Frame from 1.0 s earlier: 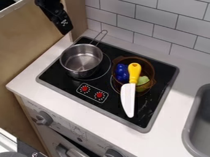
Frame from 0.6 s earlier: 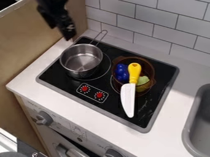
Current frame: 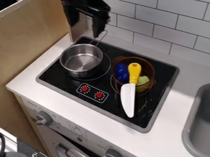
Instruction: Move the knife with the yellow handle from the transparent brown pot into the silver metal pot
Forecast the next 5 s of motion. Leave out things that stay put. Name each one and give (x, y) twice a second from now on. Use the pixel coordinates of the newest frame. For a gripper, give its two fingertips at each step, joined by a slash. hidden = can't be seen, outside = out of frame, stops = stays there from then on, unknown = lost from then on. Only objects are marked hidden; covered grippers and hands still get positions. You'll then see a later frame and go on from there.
toy knife with yellow handle: (130, 90) (130, 90) (130, 90) (130, 90) (130, 90) (130, 90) (130, 89) (130, 89) (131, 89) (125, 70) (90, 47)
blue toy grapes: (124, 73) (124, 73) (124, 73) (124, 73) (124, 73) (124, 73) (125, 73) (127, 72) (127, 71) (128, 70) (129, 71)
black robot gripper: (72, 26)/(96, 37) (90, 34)/(117, 44) (106, 41)/(133, 51) (114, 51)/(146, 59) (119, 62)/(152, 68) (120, 69)/(151, 75) (122, 74)/(150, 79) (126, 75)/(149, 79) (129, 77)/(144, 82) (124, 60)/(140, 64) (94, 42)/(107, 46)

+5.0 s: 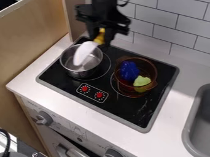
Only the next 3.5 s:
toy knife with yellow handle: (90, 47) (78, 57) (74, 68) (76, 68) stops
black robot gripper: (94, 42)/(107, 46) (81, 51)/(94, 55) (78, 60)/(90, 64) (72, 60)/(91, 66) (72, 48)/(95, 54) (81, 40)/(106, 47) (80, 41)/(108, 49) (69, 51)/(100, 63)

